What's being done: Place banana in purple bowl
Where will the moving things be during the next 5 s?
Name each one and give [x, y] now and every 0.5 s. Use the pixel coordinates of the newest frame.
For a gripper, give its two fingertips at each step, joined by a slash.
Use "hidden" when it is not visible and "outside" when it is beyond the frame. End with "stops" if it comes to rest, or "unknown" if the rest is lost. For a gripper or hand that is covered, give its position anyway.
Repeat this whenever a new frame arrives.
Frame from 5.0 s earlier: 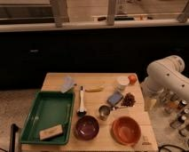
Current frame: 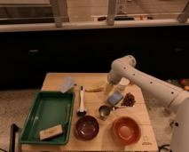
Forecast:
robot gripper: [107, 96]/[107, 87] [106, 96]/[107, 87] [106, 96]/[106, 87] [106, 96]/[106, 87] [105, 96]/[106, 87] [105, 97]/[105, 87] [105, 97]/[105, 87] [105, 97]/[105, 87] [104, 97]/[104, 87] [104, 98]/[104, 87] [102, 97]/[102, 87]

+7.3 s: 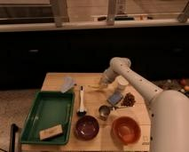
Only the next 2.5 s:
yellow banana: [98, 86] [100, 87] [102, 88] [104, 89] [105, 90] [107, 91]
robot gripper: [101, 89]/[100, 84] [103, 90]/[102, 85] [105, 91]/[104, 86] [106, 92]/[105, 87] [108, 92]/[107, 88] [110, 93]/[109, 88]

